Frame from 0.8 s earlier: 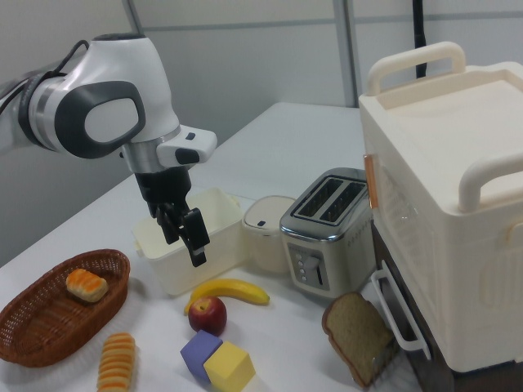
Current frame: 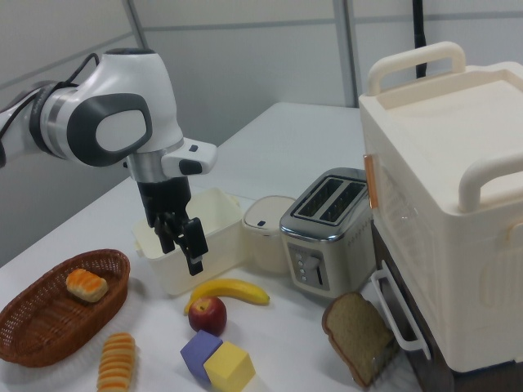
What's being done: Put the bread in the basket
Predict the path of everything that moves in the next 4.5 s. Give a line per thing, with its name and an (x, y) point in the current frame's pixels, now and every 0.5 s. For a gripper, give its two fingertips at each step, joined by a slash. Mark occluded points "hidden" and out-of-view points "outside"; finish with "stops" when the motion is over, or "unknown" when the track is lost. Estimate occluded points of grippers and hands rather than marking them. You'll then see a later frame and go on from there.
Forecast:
long ridged bread roll: (117, 366) (117, 366) (117, 366) (117, 365) (120, 351) (122, 337) (109, 329) (87, 324) (67, 318) (67, 318)
gripper: (197, 272)/(172, 253) (169, 305)/(135, 293) (155, 320)/(112, 316) (137, 343)/(94, 347) (143, 366)/(104, 373) (135, 359)/(122, 361) (100, 295)/(88, 295) (73, 288)/(51, 280) (104, 268)/(81, 258) (172, 262)/(150, 247)

